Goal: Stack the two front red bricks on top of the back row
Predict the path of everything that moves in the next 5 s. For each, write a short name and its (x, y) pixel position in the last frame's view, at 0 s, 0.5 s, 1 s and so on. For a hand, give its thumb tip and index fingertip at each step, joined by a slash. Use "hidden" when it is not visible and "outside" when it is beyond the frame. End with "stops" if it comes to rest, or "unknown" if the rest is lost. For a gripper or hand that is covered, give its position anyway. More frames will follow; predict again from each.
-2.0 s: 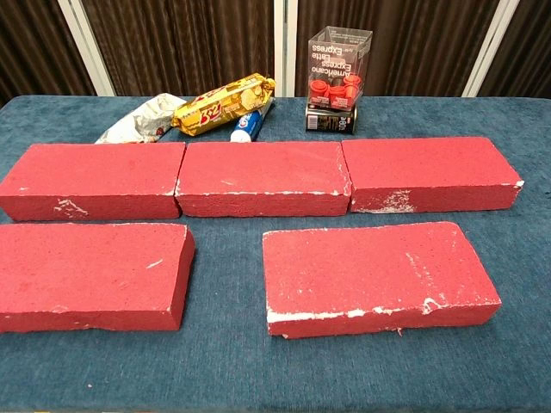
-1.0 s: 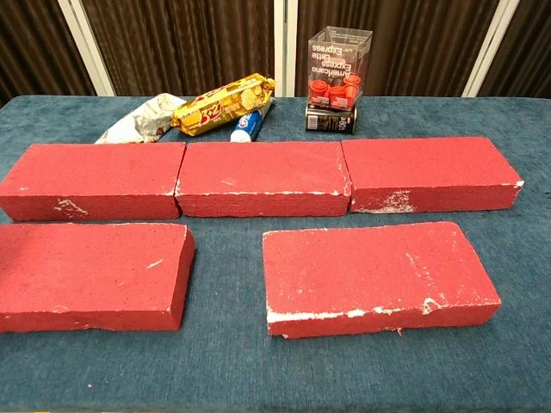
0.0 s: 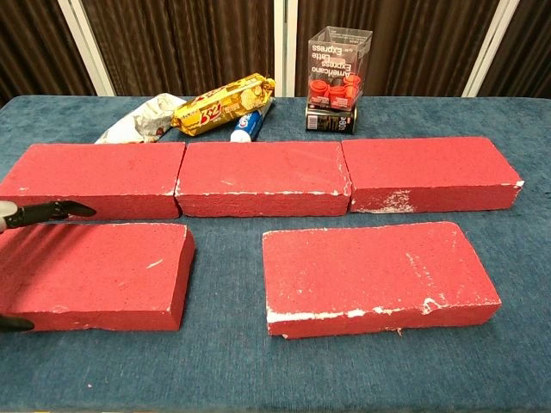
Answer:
red foam brick: (89, 276) (90, 274) (90, 272) (91, 269) (90, 245) (96, 196) (128, 145) (147, 147) (150, 150) (153, 150) (156, 152)
left robot hand: (33, 325)/(95, 213) (44, 321)/(102, 214) (45, 323)/(105, 217) (47, 319)/(105, 214) (46, 292)/(100, 191) (43, 245)/(102, 143) (107, 174)/(157, 96) (135, 171)/(168, 103) (137, 176)/(171, 107) (141, 176)/(175, 108) (142, 177)/(176, 110)

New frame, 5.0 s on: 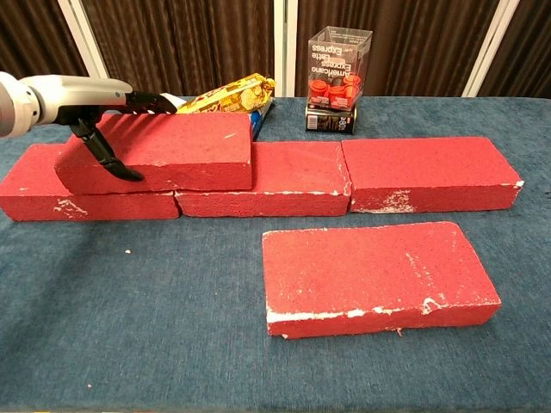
red foam brick: (156, 152) (158, 153) (160, 154) (161, 154) (163, 156) stops
left robot hand: (142, 177)/(176, 110) (145, 178)/(179, 111) (146, 179)/(182, 113) (148, 179)/(182, 112) (150, 181)/(184, 114) (149, 181)/(184, 114) (150, 180)/(186, 114) stops

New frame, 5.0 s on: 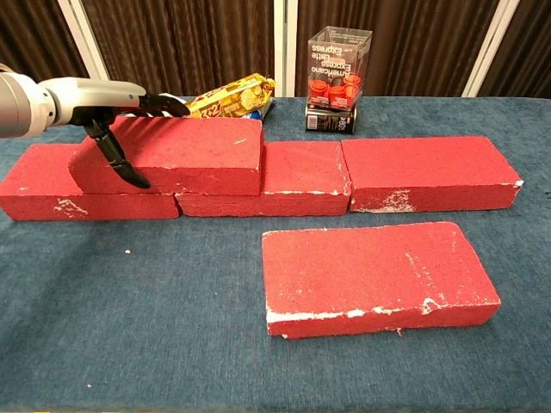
left robot hand: (149, 186)/(189, 113) (152, 182)/(192, 108) (163, 182)/(203, 105) (196, 181)/(233, 101) (220, 176)/(251, 97) (231, 177)/(260, 97) (241, 177)/(267, 97) (242, 175)/(267, 94) (241, 175)/(266, 94) (240, 171)/(270, 82) (70, 152)/(97, 44)

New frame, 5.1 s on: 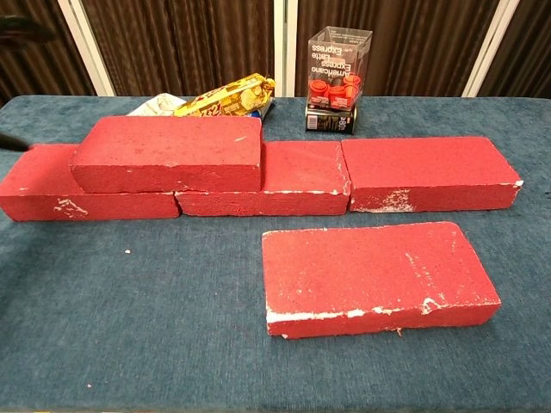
red foam brick with chipped white edge: (376, 279) (376, 279) (376, 279) (376, 279) (375, 276) (377, 263) (382, 241) (385, 137) (378, 133) (368, 141) (362, 145)
right robot hand: outside (540, 269)/(467, 151) (437, 316)/(361, 200) (390, 326)/(325, 216) (383, 327)/(328, 223) (385, 314)/(329, 206) (389, 292)/(333, 178) (390, 180)/(337, 80) (382, 169)/(336, 84) (372, 176)/(327, 96) (366, 179)/(323, 101)

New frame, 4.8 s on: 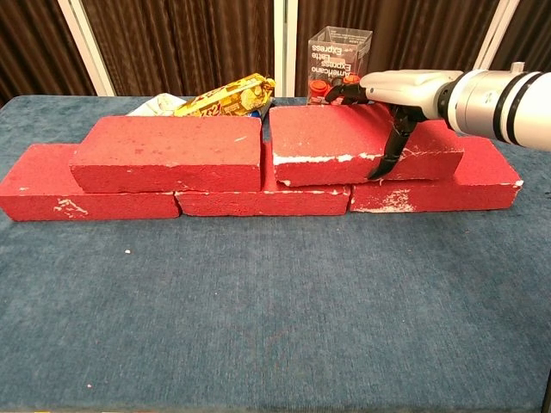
red foam brick with chipped white edge: (364, 145) (359, 147) (352, 149) stops
right robot hand: (368, 178)/(325, 100) (362, 180)/(320, 103) (355, 181)/(314, 105) (352, 183)/(313, 107) (353, 186)/(313, 109) (350, 184)/(308, 106) (380, 150)/(332, 57) (488, 142)/(443, 33) (446, 165)/(406, 75) (419, 171)/(378, 93) (408, 172)/(367, 99)

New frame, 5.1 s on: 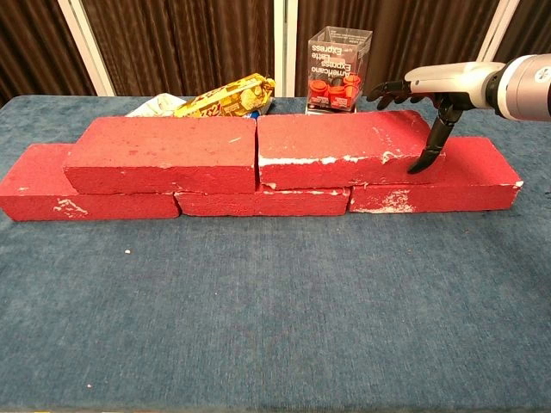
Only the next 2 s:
right robot hand: (408, 171)/(367, 99) (406, 173)/(366, 99) (406, 174)/(367, 100) (406, 176)/(365, 103) (415, 164)/(373, 81)

